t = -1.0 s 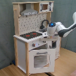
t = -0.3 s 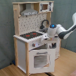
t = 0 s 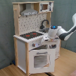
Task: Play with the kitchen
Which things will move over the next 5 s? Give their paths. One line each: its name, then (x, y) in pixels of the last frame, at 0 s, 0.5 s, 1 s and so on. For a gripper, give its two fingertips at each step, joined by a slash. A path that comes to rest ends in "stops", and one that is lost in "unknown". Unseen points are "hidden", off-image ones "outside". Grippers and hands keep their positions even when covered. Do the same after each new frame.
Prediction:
white toy oven door with window and grey handle: (42, 61) (42, 61) (42, 61) (42, 61) (42, 61) (42, 62) (42, 63) (42, 64) (42, 65) (42, 66) (41, 67)
gripper: (45, 46)/(51, 46) (44, 47)/(50, 47) (44, 48)/(50, 48) (47, 48)/(47, 48) (48, 50)/(48, 50) (50, 53)/(50, 53) (50, 55)/(50, 55) (50, 57)/(50, 57) (51, 58)/(51, 58) (51, 60)/(51, 60) (51, 62)/(51, 62)

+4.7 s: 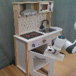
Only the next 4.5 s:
gripper: (51, 61)/(51, 61) (49, 61)/(53, 62) (47, 59)/(54, 62) (47, 57)/(54, 59) (48, 55)/(55, 57) (49, 53)/(57, 56) (51, 53)/(58, 55) (52, 51)/(59, 53) (53, 49)/(60, 51) (53, 46)/(61, 49)

